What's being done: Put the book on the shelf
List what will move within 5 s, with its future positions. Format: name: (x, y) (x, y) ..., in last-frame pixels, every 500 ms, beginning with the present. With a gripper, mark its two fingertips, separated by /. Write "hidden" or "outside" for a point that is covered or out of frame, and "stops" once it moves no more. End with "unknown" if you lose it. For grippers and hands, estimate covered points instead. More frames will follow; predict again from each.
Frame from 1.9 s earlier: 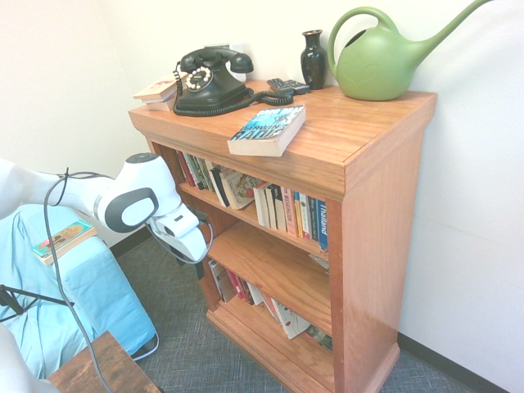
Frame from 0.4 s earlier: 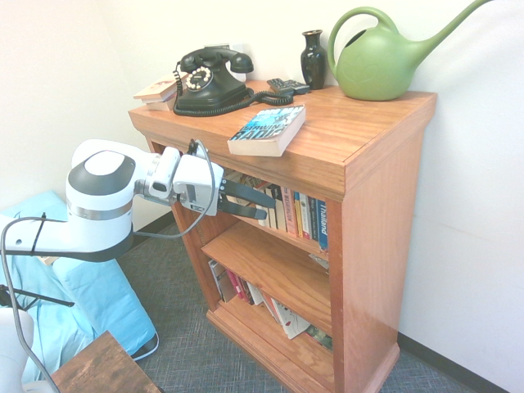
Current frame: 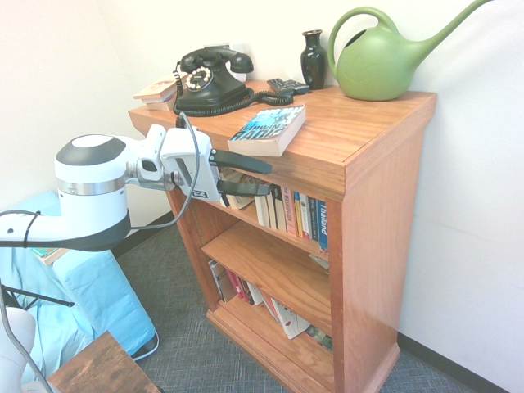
blue Darwin's Radio paperback book: (268, 130) (268, 130) (268, 130) (268, 130) (268, 130) (270, 130) (267, 131) (254, 134) (240, 137) (220, 155) (194, 183)
gripper: (267, 169)/(266, 188) (258, 145)/(264, 173) (253, 137)/(262, 168) (250, 133)/(260, 165) (254, 124)/(265, 157) (273, 125)/(283, 159) (274, 127)/(282, 155) (280, 142)/(283, 152) (271, 151)/(273, 159) (209, 181)/(210, 185) (165, 232)/(164, 232)

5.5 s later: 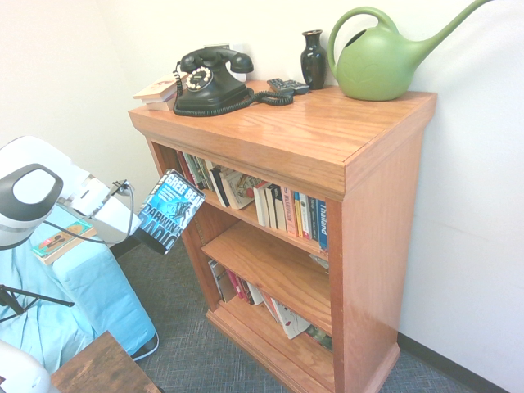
blue Darwin's Radio paperback book: (169, 211) (200, 222) (211, 217) (222, 211) (229, 201) (233, 197) (236, 193) (239, 189) stops
gripper: (163, 247)/(160, 246) (194, 255)/(191, 254) (209, 257)/(205, 255) (218, 242)/(215, 241) (226, 231)/(223, 230) (228, 222)/(225, 221) (233, 218)/(230, 218) (235, 210)/(232, 210) (236, 207)/(233, 207) (240, 205)/(230, 204) (222, 232)/(208, 229)

